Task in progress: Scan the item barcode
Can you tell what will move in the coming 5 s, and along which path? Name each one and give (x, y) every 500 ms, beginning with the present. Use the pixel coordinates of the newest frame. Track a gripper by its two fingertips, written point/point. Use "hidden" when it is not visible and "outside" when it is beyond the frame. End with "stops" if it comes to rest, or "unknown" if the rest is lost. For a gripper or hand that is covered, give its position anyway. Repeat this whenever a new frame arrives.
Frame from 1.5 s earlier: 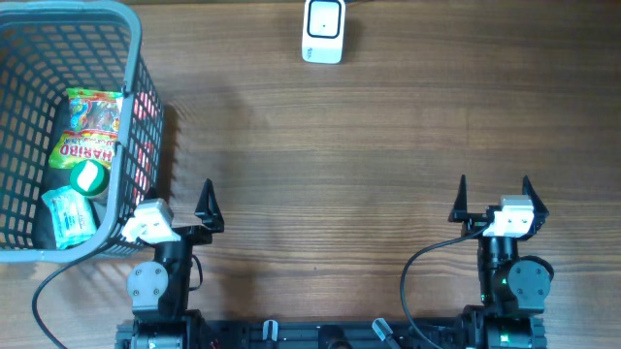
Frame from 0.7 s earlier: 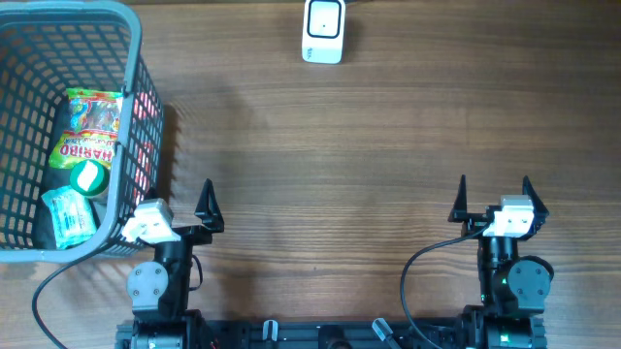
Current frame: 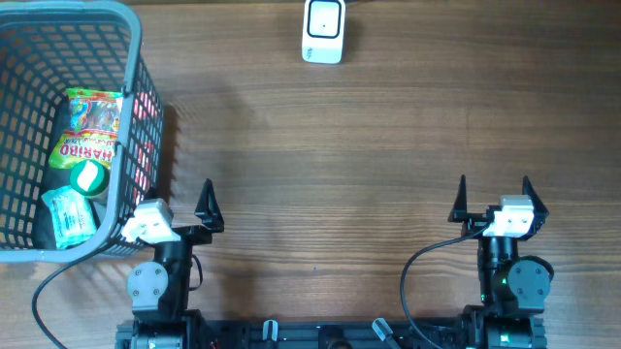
small jar with green lid: (90, 180) hidden hidden (90, 180) (90, 180) (93, 181) (95, 181) (47, 111) hidden (368, 154) (370, 151)
robot's left gripper: (156, 188)/(204, 181) (192, 169)/(237, 179) (172, 119)/(224, 126) (18, 105)/(80, 61) (33, 177)/(72, 136) (83, 196)/(123, 166) (97, 194)/(121, 176) (77, 31)/(114, 11) (343, 140)/(372, 139) (347, 158)/(391, 158) (314, 79)/(372, 78)

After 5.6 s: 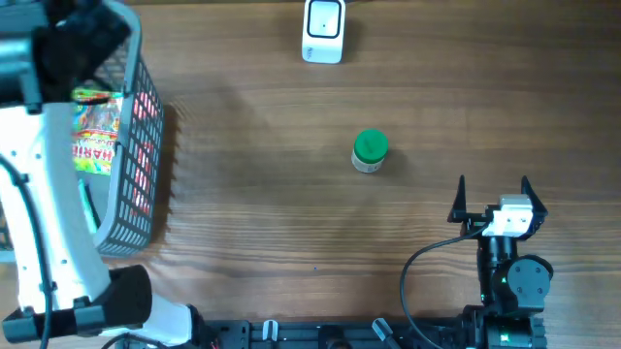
Haribo candy bag: (88, 131) (88, 131) (91, 133) (91, 134) (89, 136) (69, 121) (112, 117) (284, 167) (294, 186) stops
robot's left gripper: (63, 70)/(111, 25) (55, 108)/(104, 79) (73, 127)/(123, 122) (81, 122)/(125, 119) (71, 134)/(117, 128) (92, 133)/(92, 133) (55, 49)/(55, 49) (290, 152)/(291, 152) (301, 151)/(305, 151) (302, 197)/(303, 197) (295, 153)/(310, 153)

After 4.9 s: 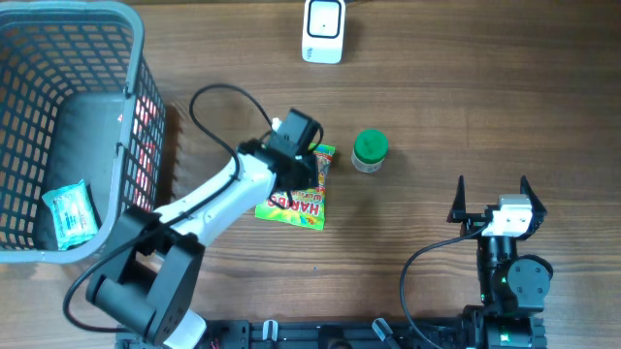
small red and pink packet: (142, 112) hidden (142, 112) (142, 112) (141, 116) (137, 128) (122, 142) (122, 143) (121, 144) (86, 118) (100, 165)
red Nescafe stick sachet: (145, 176) hidden (145, 176) (145, 176) (144, 178) (142, 184) (139, 193) (138, 194) (136, 196) stops
robot's left gripper: (300, 174)/(303, 174) (176, 69)/(242, 72) (49, 123)/(82, 75) (111, 131)/(139, 95) (119, 126)/(147, 94) (120, 131)/(138, 112) (85, 151)/(118, 117) (97, 159)/(128, 124) (117, 160)/(137, 138) (78, 129)/(103, 106) (44, 88)/(83, 44)

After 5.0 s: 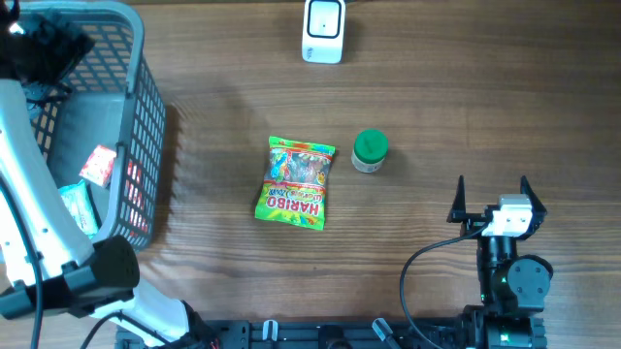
small red and pink packet: (100, 165) (100, 165) (104, 167) hidden hidden hidden hidden hidden (347, 211) stops
robot's left gripper: (44, 88)/(83, 44) (89, 177)/(112, 133) (96, 188)/(112, 147) (100, 182)/(116, 152) (62, 145)/(75, 122) (166, 63)/(190, 44) (333, 142)/(358, 139) (339, 197)/(364, 195) (327, 213)/(371, 208) (192, 111)/(245, 82) (13, 178)/(35, 120)

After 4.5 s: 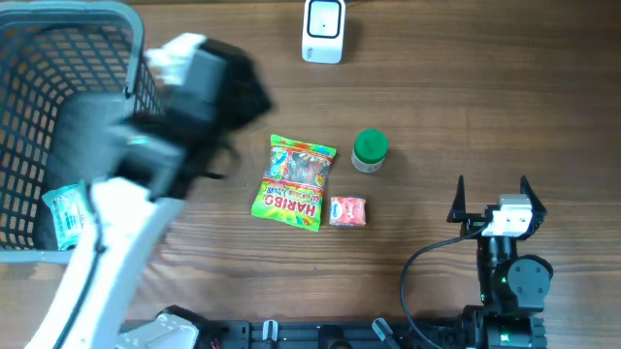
red Nescafe stick sachet: hidden hidden (135, 208) (123, 199) (129, 186) (174, 178) (219, 170) (245, 166) stops
robot's left gripper: (192, 111)/(245, 82) (13, 178)/(35, 120) (102, 196)/(143, 169) (137, 190)/(137, 190) (52, 113)/(52, 113) (181, 43)/(181, 43) (240, 128)/(240, 128) (218, 129)/(263, 121) (107, 74)/(164, 41) (23, 172)/(63, 126) (66, 229)/(113, 208)

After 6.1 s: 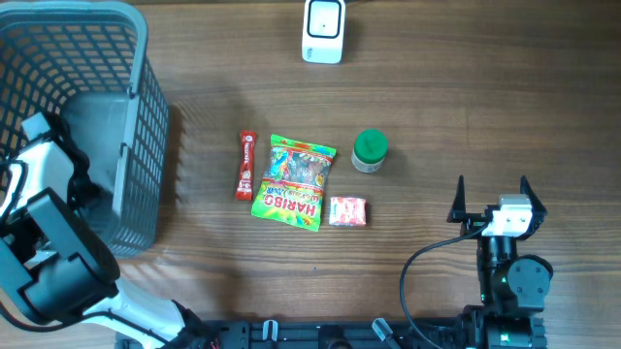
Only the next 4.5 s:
teal wipes packet: hidden (82, 208) (87, 202) (91, 83) (305, 107) (413, 173) (404, 197) stops
robot's left gripper: (33, 233)/(75, 206) (76, 194)/(89, 183) (87, 187)/(97, 178) (77, 62)/(95, 55) (325, 98)/(337, 98) (420, 163)/(434, 168) (405, 179)/(433, 187) (364, 180)/(411, 188) (242, 69)/(304, 59) outside

